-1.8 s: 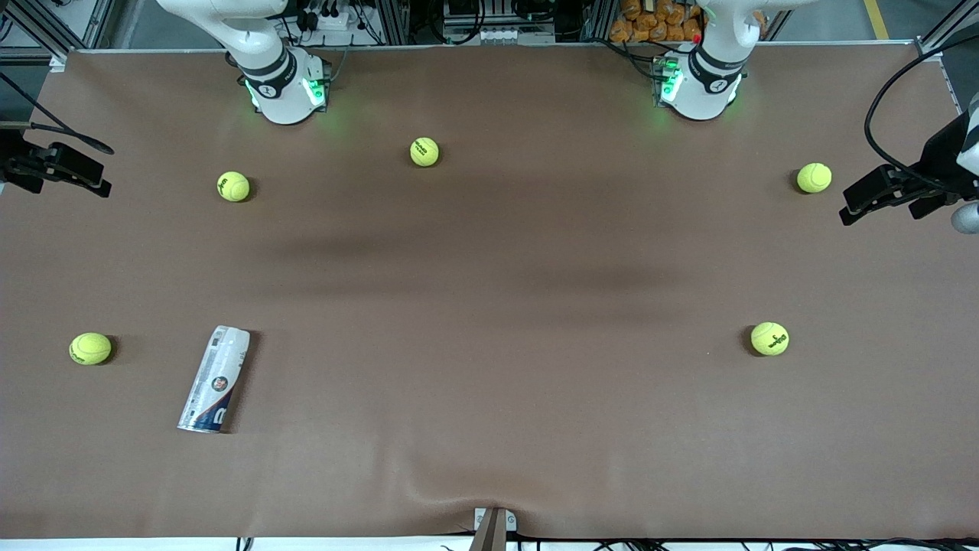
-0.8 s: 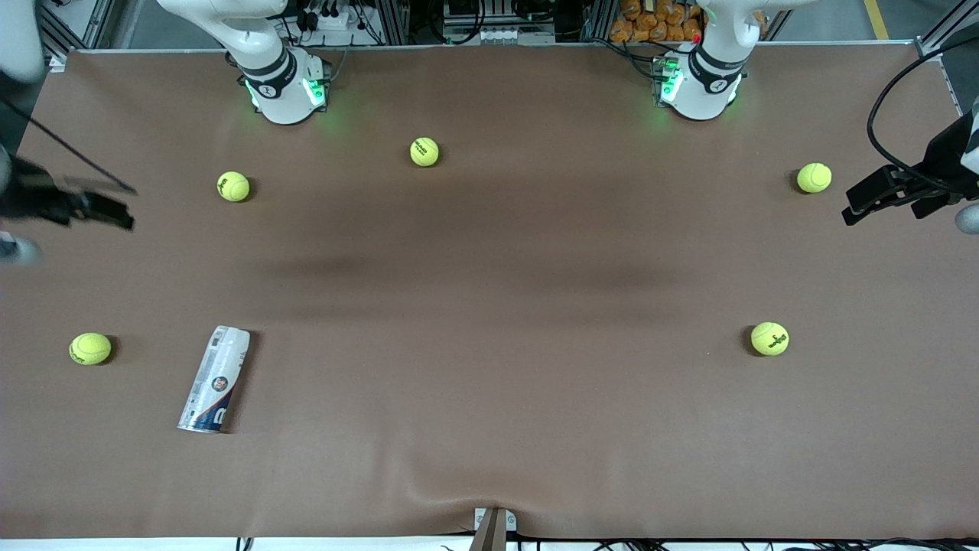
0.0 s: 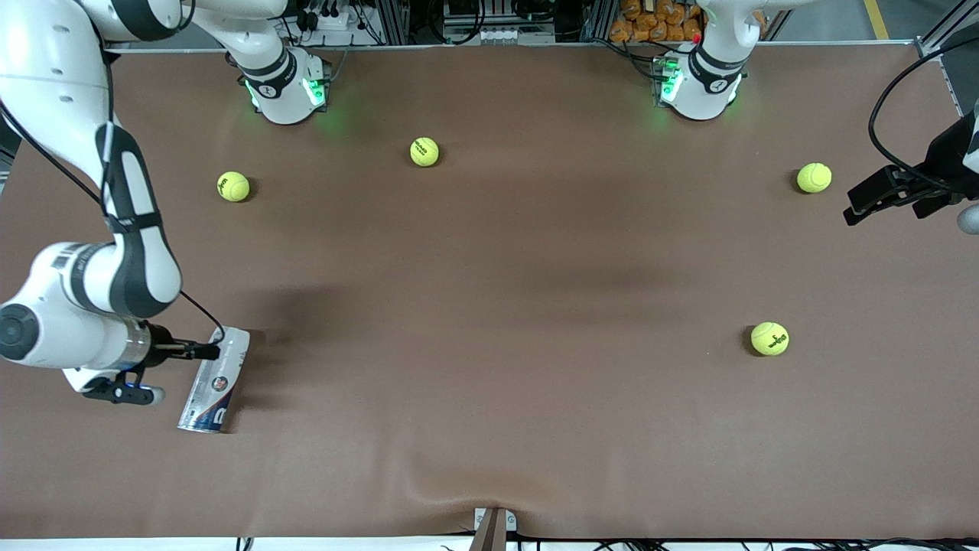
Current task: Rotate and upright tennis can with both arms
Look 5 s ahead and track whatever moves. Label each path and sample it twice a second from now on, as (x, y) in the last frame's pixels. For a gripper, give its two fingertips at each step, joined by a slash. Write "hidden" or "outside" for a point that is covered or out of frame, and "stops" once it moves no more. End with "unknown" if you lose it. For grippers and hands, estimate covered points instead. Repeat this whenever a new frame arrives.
white and blue tennis can: (214, 380) (234, 384) (255, 389) (283, 390) (431, 338) (499, 283) (517, 280) stops
robot's left gripper: (850, 220)/(913, 213) (855, 221)/(918, 213) (855, 221)/(918, 213) (855, 221)/(917, 213) (855, 221)/(917, 213) (861, 221)/(923, 212) (857, 222)/(918, 213) (855, 223)/(915, 215) (820, 248)/(876, 241) (788, 259)/(835, 253) (742, 268)/(777, 263)
robot's right gripper: (172, 348)/(213, 353) (192, 369)/(232, 374) (202, 375)/(235, 378) (273, 393)/(299, 386) (421, 345)/(434, 321) (496, 301)/(497, 277) (527, 288)/(522, 254) (513, 293)/(513, 254) (472, 284)/(489, 242) (412, 322)/(440, 280) (417, 314)/(448, 272)

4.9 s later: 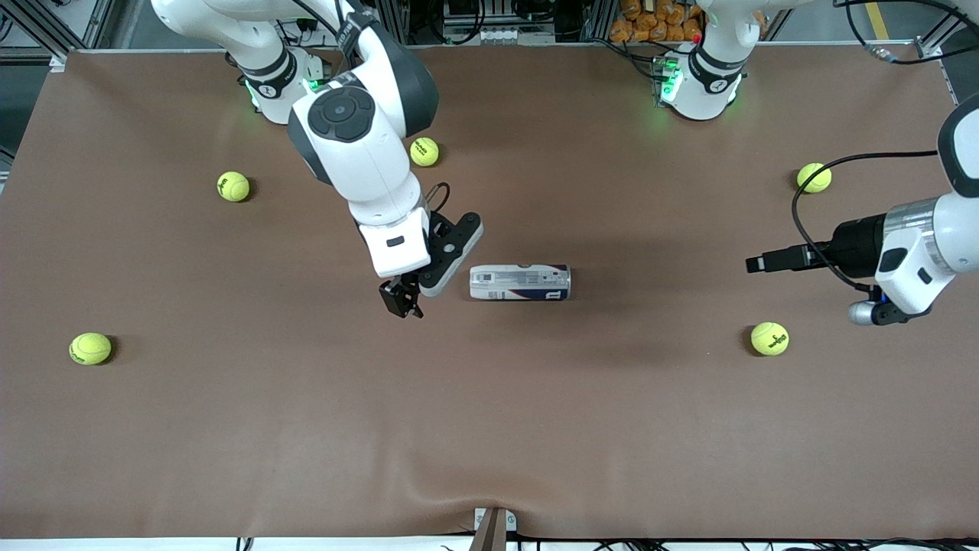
robot's left gripper: (748, 267)/(784, 261) (702, 295)/(728, 292) (636, 322)/(652, 318) (592, 312)/(613, 313) (567, 303)/(588, 304) (564, 291)/(583, 293) (550, 285)/(568, 287) (545, 284)/(556, 286) (545, 291)/(546, 291) (523, 290)/(525, 290) (499, 288)/(502, 287)
robot's right gripper: (418, 314)/(448, 272) (394, 314)/(430, 271) (347, 306)/(391, 267) (286, 293)/(337, 261) (247, 297)/(301, 268) (226, 294)/(280, 267) (175, 284)/(230, 268) (96, 252)/(156, 247) (10, 196)/(72, 198) (18, 182)/(82, 183) (15, 177)/(80, 178)

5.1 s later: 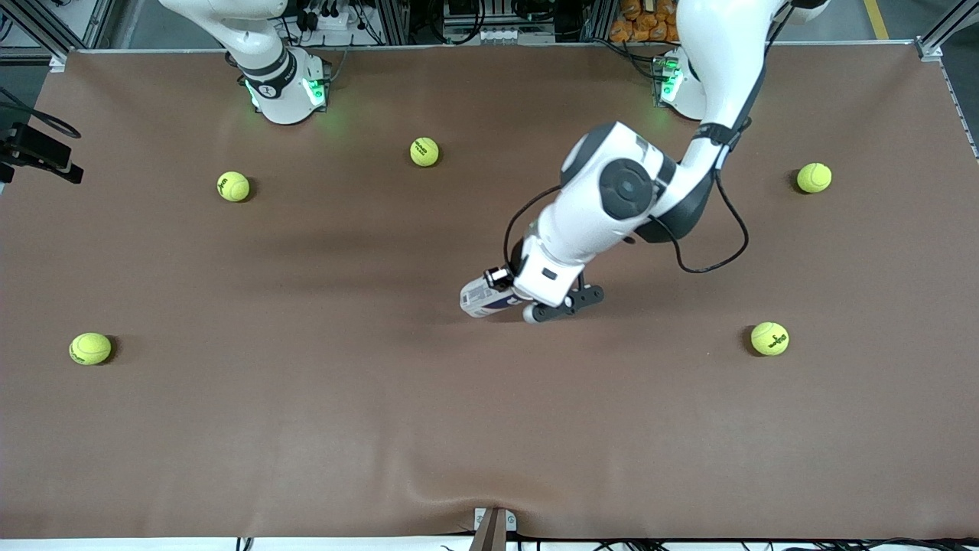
white and blue tennis can: (505, 289) (505, 270) (503, 258) stops
robot's left gripper: (499, 284)/(501, 284) (489, 261)/(492, 260) (490, 251)/(492, 250) (487, 253)/(490, 252) (488, 255)/(491, 255) (477, 259)/(499, 251) (465, 264)/(504, 248) (494, 260)/(541, 238) (596, 274)/(646, 248) (718, 263)/(777, 245) (801, 263)/(868, 259)
robot's right gripper: (14, 177)/(79, 177) (12, 176)/(76, 177) (12, 176)/(76, 177) (15, 178)/(80, 179) (13, 185)/(78, 186) (24, 186)/(88, 186) (47, 183)/(110, 180) (50, 188)/(113, 186) (49, 188)/(110, 188) (73, 216)/(132, 214) (71, 227)/(131, 224)

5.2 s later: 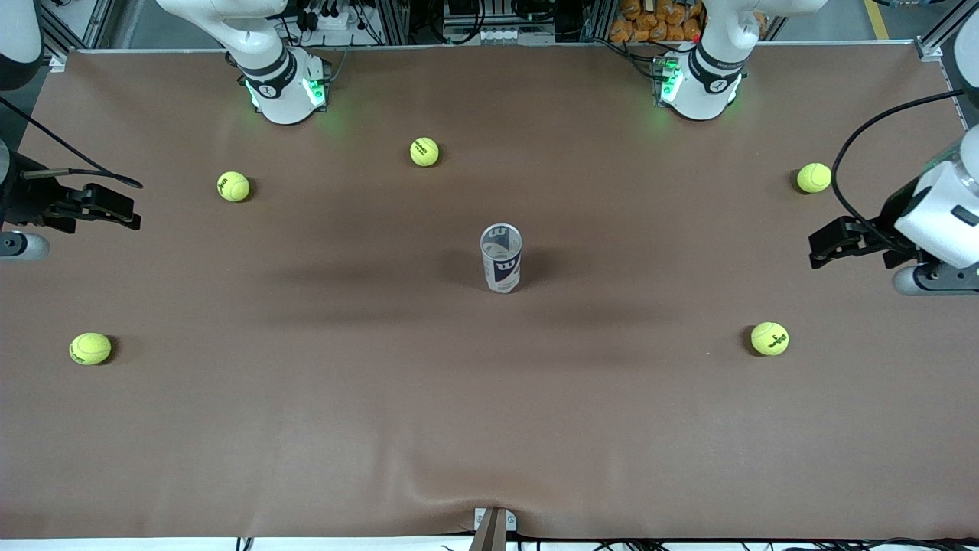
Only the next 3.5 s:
robot's left gripper: (815, 263)/(882, 262) (839, 265)/(904, 262) (835, 251)/(898, 249) (823, 223)/(885, 221) (831, 215)/(894, 213) stops
robot's right gripper: (76, 227)/(136, 224) (81, 215)/(140, 212) (93, 219)/(153, 213) (95, 220)/(155, 214) (97, 221)/(157, 214) (90, 221)/(150, 215) (68, 215)/(129, 212) (50, 203)/(111, 202)

